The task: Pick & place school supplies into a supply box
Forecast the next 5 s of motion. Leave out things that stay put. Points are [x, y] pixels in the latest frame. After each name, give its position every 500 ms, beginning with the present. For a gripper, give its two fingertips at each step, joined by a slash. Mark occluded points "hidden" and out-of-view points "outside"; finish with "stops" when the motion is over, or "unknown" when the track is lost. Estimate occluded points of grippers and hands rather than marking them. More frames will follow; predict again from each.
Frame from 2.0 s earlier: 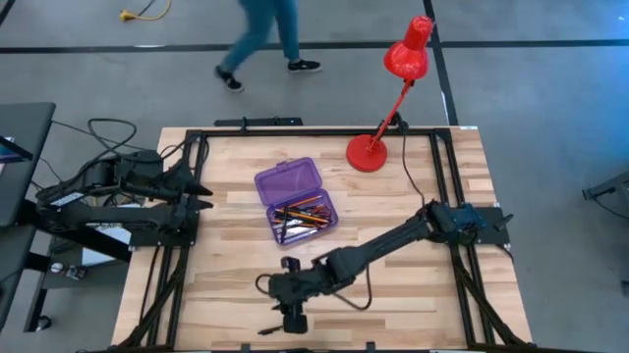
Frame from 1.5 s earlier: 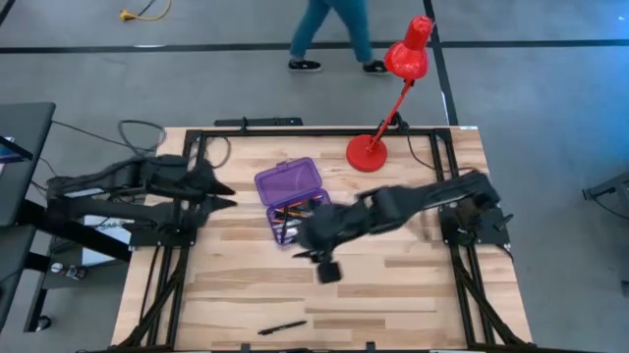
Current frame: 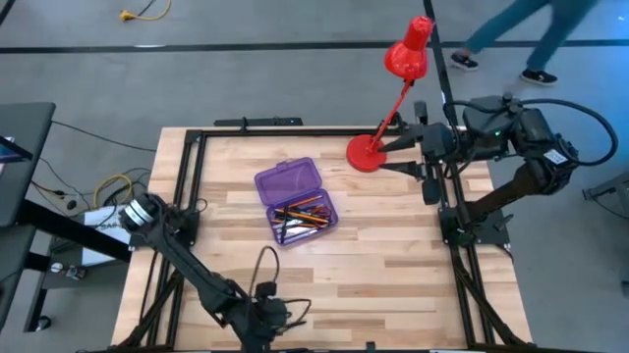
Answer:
black pen: [282, 328] [282, 328] [282, 328] [282, 328] [282, 328] [282, 328] hidden hidden [279, 308] [291, 299] [308, 276]
robot's left gripper: [283, 320]/[282, 333] [283, 322]/[282, 335] [282, 319]/[282, 328] [285, 323]/[285, 333] [288, 329]/[288, 342] [284, 326]/[285, 338] [275, 308]/[276, 316] [269, 307]/[270, 309] [275, 300]/[276, 301] [287, 292]/[287, 293] [318, 273]/[318, 273]
robot's right gripper: [378, 166]/[377, 153] [391, 162]/[389, 148] [390, 197]/[385, 184] [373, 203]/[370, 192] [372, 207]/[369, 197] [372, 207]/[368, 196] [369, 209]/[366, 198] [370, 212]/[366, 202] [371, 215]/[367, 204] [371, 216]/[367, 205] [375, 226]/[370, 216]

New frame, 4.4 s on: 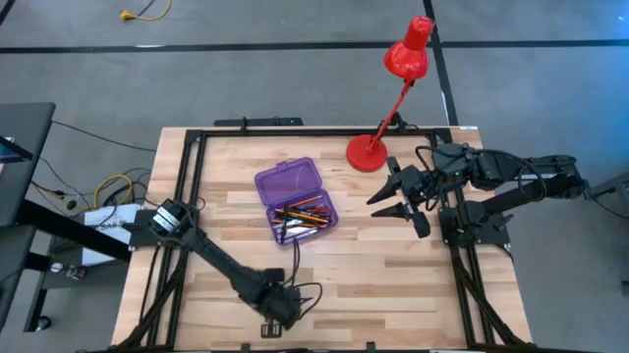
black pen: [288, 304] [304, 281] [316, 257] [301, 221] [295, 218] [290, 216] stops
robot's left gripper: [283, 296]/[283, 297] [313, 273]/[313, 274] [322, 258]/[322, 259] [314, 230]/[314, 230] [309, 210]/[309, 216] [308, 216]/[308, 228] [300, 254]/[297, 270] [281, 290]/[279, 307] [284, 332]/[281, 349] [284, 341]/outside [284, 342]/outside
robot's right gripper: [371, 215]/[367, 204] [375, 225]/[370, 214] [376, 228]/[371, 218] [375, 227]/[371, 217] [375, 227]/[371, 217] [375, 227]/[370, 217] [360, 233]/[356, 223] [355, 227]/[351, 216] stops

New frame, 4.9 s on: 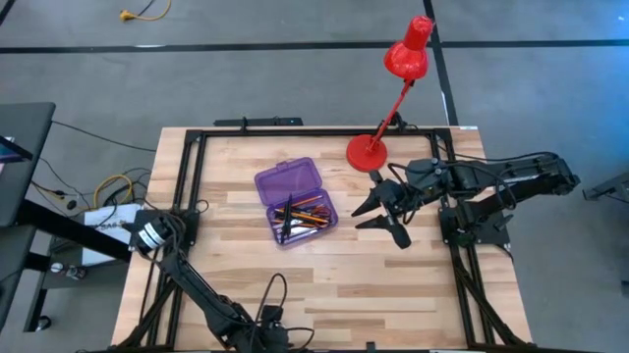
black pen: hidden hidden hidden hidden hidden hidden hidden hidden hidden [290, 288] [293, 247]
robot's left gripper: [283, 342]/outside [285, 342]/outside [286, 342]/outside [288, 341]/outside [288, 338]/outside [279, 319]/[278, 335] [268, 305]/[267, 318] [264, 298]/[264, 303] [269, 298]/[268, 298] [288, 288]/[288, 288] [300, 263]/[299, 263]

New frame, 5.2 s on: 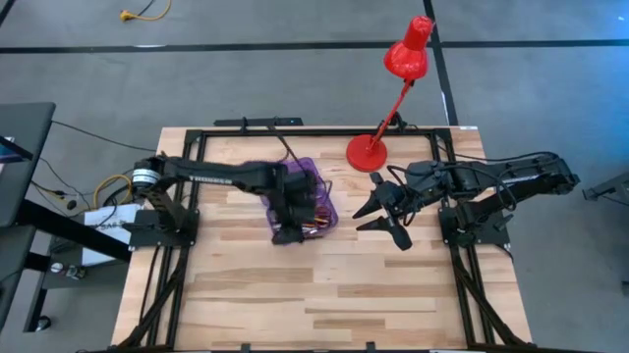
black pen: [289, 216] [289, 216] [289, 216] [289, 216] [289, 216] [289, 215] [297, 219] [314, 213] stops
black pen: [294, 228] [295, 218] [295, 213] [295, 213] [295, 214] [295, 214] [296, 218] stops
thin black pen: hidden [284, 225] [284, 225] [284, 225] [284, 225] [287, 219] [294, 225] [296, 230] stops
robot's left gripper: [301, 241]/[301, 242] [308, 205]/[308, 206] [304, 197]/[305, 208] [281, 203]/[284, 210] [279, 207]/[282, 212] [284, 199]/[287, 204] [295, 203]/[297, 209] [288, 189]/[290, 195] [264, 184]/[266, 189] [253, 184]/[256, 189] [247, 195]/[250, 199]
robot's right gripper: [356, 229]/[353, 219] [357, 229]/[354, 220] [358, 230]/[355, 220] [358, 230]/[355, 220] [358, 230]/[355, 220] [358, 230]/[355, 220] [359, 230]/[356, 220] [347, 228]/[346, 218] [338, 212]/[341, 205] [333, 210]/[337, 204] [341, 217]/[344, 213]

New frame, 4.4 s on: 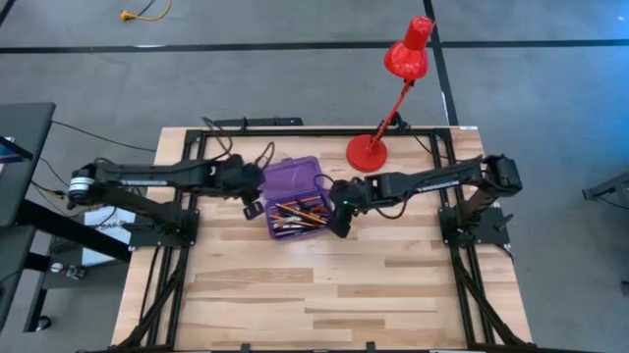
robot's left gripper: [259, 184]/[262, 190] [247, 194]/[250, 198] stops

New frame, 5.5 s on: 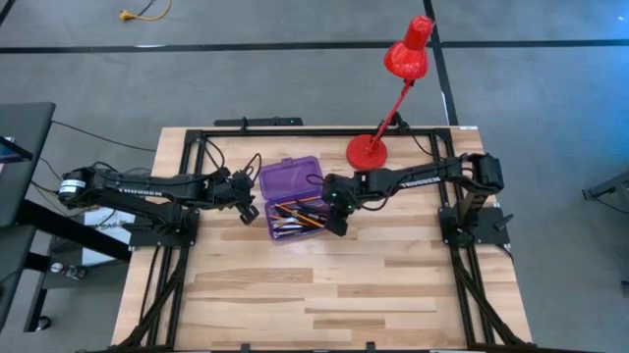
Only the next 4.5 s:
purple supply box: [296, 198] [296, 198] [296, 198] [296, 198] [296, 198] [296, 198] [297, 200] [303, 213] [310, 226] [314, 233]
black pen: [311, 210] [306, 209] [302, 209] [299, 210] [299, 211] [299, 211] [300, 214] [309, 227] [319, 241] [327, 248]
black pen: [297, 221] [297, 221] [297, 221] [297, 221] [297, 221] [297, 221] [299, 224] [309, 236] [320, 248] [330, 254]
thin black pen: [296, 230] [296, 230] [296, 230] [296, 230] [296, 230] [296, 230] [300, 233] [311, 245] [324, 256] [337, 260]
robot's left gripper: [250, 191]/[254, 196] [254, 189]/[257, 193] [254, 190]/[258, 194] [256, 187]/[260, 192] [256, 169]/[260, 172] [269, 166]/[272, 169] [271, 166]/[274, 169] [271, 182]/[273, 185] [273, 200]/[276, 204] [271, 220]/[273, 225]
robot's right gripper: [330, 215]/[331, 213] [319, 210]/[319, 208] [314, 217]/[315, 214] [314, 217]/[316, 208] [305, 226]/[307, 215] [303, 228]/[305, 219] [308, 230]/[310, 222] [321, 230]/[323, 223] [330, 234]/[332, 227] [330, 232]/[332, 225]

